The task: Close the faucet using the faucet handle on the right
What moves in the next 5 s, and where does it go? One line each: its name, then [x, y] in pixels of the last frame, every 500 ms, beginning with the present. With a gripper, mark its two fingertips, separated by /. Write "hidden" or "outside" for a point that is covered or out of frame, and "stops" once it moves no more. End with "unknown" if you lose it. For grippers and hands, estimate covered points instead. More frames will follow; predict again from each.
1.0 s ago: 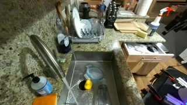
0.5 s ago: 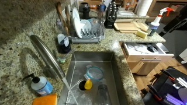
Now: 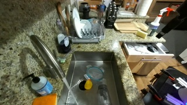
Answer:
gripper: [163, 32]/[158, 36] [152, 33]/[149, 38] [128, 41]/[127, 47] [110, 40]/[110, 48] [103, 37]/[101, 45] [88, 44]/[87, 53] [84, 43]/[83, 51] [75, 46]/[73, 54] [71, 47]/[68, 55] [63, 43]/[58, 51] [63, 44]/[58, 52]

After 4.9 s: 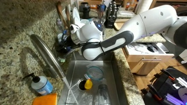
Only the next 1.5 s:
gripper: [63, 43]/[57, 51] [62, 45]/[58, 53] [60, 44]/[57, 53] [56, 42]/[52, 50]

